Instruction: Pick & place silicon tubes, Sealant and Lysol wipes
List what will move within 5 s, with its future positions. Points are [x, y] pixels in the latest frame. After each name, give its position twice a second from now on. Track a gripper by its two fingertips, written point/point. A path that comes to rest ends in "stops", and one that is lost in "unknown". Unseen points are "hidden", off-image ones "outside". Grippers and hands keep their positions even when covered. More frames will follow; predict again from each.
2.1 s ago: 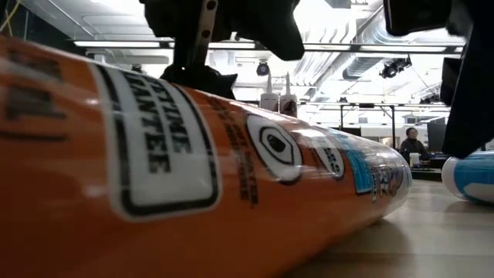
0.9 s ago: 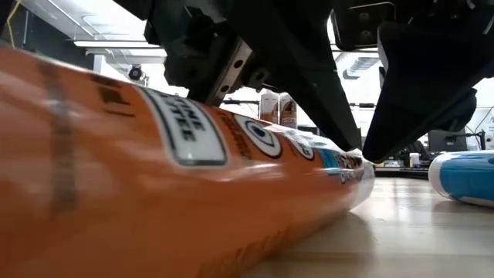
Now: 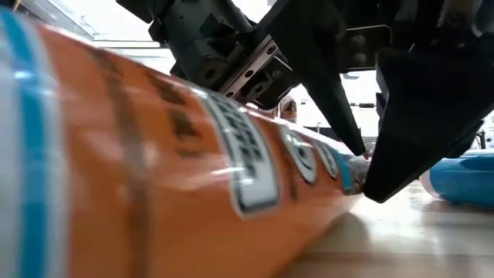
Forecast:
orange sealant tube: [147, 158] [139, 170] [145, 173] [147, 176] [155, 177] [165, 178] [184, 179] [244, 132] [291, 58] [301, 19] [283, 27]
robot's left gripper: [253, 234]/[349, 177] [251, 238]/[347, 183] [230, 276]/[326, 238] [230, 275]/[284, 260] [249, 276]/[299, 262] [265, 260]/[311, 245] [301, 216]/[345, 198] [319, 147]/[353, 133] [350, 51]/[382, 30] [312, 6]/outside [286, 21]/[303, 15]
robot's right gripper: [378, 204]/[378, 204] [337, 194]/[337, 194] [329, 189]/[329, 189] [330, 192]/[330, 192] [347, 196]/[347, 196] [386, 168]/[386, 168] [431, 173]/[431, 173] [436, 93]/[436, 93] outside outside outside

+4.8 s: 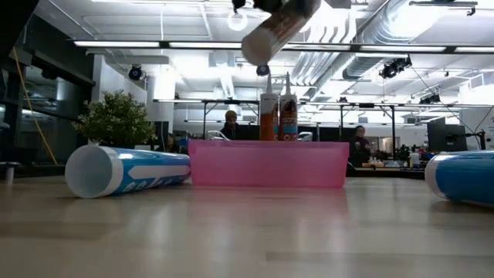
orange sealant tube: [283, 28] [284, 27] [270, 51] [255, 74] [248, 92] [247, 107] [245, 118] [245, 122] [238, 139] [235, 145] [235, 145]
robot's left gripper: [292, 19]/[309, 13] [281, 18]/[297, 11] [256, 35]/[272, 32] [245, 62]/[260, 61] [236, 77]/[249, 78] [236, 95]/[249, 96] [237, 99]/[250, 101] [232, 98]/[253, 100] [236, 97]/[252, 99] [237, 91]/[252, 93] [245, 58]/[261, 58]
robot's right gripper: outside outside outside outside [420, 7]/[420, 7] [413, 20]/[413, 20] [412, 24]/[412, 24] [412, 24]/[412, 24] [411, 24]/[411, 24] [411, 24]/[411, 24] [418, 23]/[418, 23]

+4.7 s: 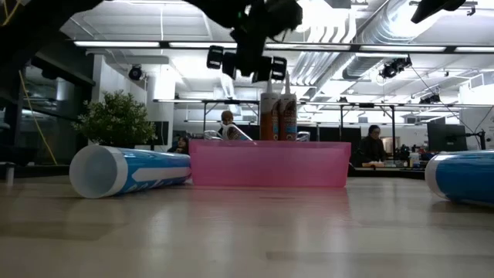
blue and white silicone tube: [129, 171] [129, 171] [129, 171] [129, 171] [129, 171] [129, 171] [126, 171] [111, 170] [87, 169] [57, 168] [26, 166]
robot's left gripper: [236, 77]/[252, 79] [246, 36]/[264, 34] outside [223, 29]/[246, 17] [196, 62]/[226, 54] [146, 99]/[190, 105] [151, 116]/[196, 129] [157, 146]/[207, 153] [118, 142]/[163, 158] [49, 133]/[98, 152] outside/[30, 174]
robot's right gripper: [413, 24]/[413, 24] [422, 16]/[422, 16] [423, 4]/[423, 4] [430, 7]/[430, 7] [437, 9]/[437, 9] stops

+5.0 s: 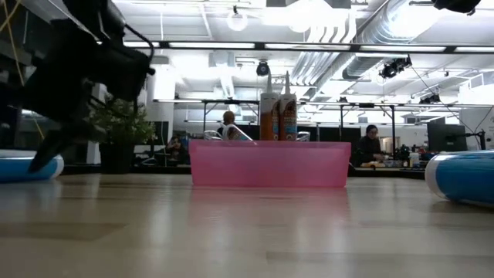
blue and white silicone tube: [26, 166] [27, 167] [28, 167] [32, 168] [47, 167] [61, 166] [87, 147] [136, 113] [186, 93] [228, 86] [244, 96]
robot's left gripper: outside/[30, 174] outside/[27, 189] outside/[52, 188] [12, 180]/[53, 190] [24, 183]/[53, 189] [66, 177]/[88, 181] [84, 162]/[105, 162] [159, 115]/[170, 104] [196, 88]/[203, 77] [228, 90]/[231, 86] [253, 112]/[254, 110]
robot's right gripper: [438, 9]/[438, 9] [433, 10]/[433, 10] [427, 12]/[427, 12] [426, 12]/[426, 12] [427, 12]/[427, 12] [426, 12]/[426, 12] [427, 12]/[427, 12] [424, 13]/[424, 13] stops

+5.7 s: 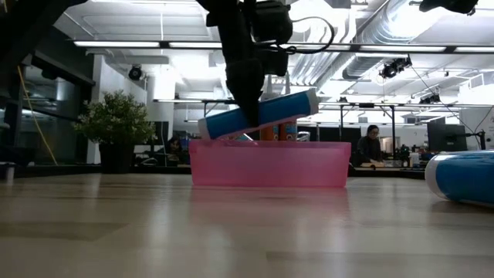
blue and white silicone tube: [259, 115] [261, 125] [260, 147] [259, 168] stops
robot's left gripper: [256, 126]/[256, 126] [259, 138]/[258, 139] [260, 139]/[260, 140] [259, 138]/[260, 141] [268, 116]/[276, 112] [283, 88]/[283, 88] [204, 96]/[204, 96] [107, 81]/[107, 81] [98, 85]/[98, 85] [98, 85]/[98, 85] [94, 87]/[94, 87]
robot's right gripper: [421, 12]/[421, 12] [421, 12]/[421, 12] [422, 12]/[422, 12] [426, 12]/[426, 12] [447, 28]/[447, 28] [471, 49]/[471, 49] outside outside outside outside outside

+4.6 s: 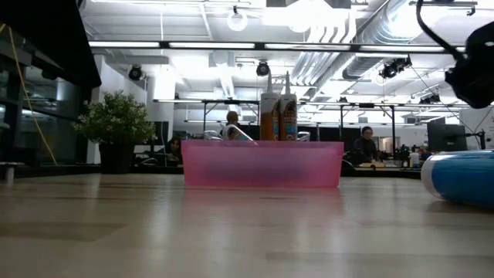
blue and white silicone tube: [462, 180] [453, 180] [448, 180] [446, 180] [448, 181] [446, 130] [444, 80] [442, 29] [441, 22] [435, 17] [402, 13]
blue and white silicone tube: [468, 174] hidden hidden hidden hidden hidden hidden [473, 177] [477, 177] [482, 177] hidden
robot's left gripper: [98, 85]/[98, 85] [93, 88]/[93, 88] [90, 89]/[90, 89] [91, 89]/[91, 89] [91, 89]/[91, 89] [95, 87]/[95, 87] [191, 65]/[191, 65] outside outside outside outside
robot's right gripper: outside outside outside outside outside [430, 137]/[452, 154] [403, 72]/[414, 96] outside/[377, 18] outside outside outside

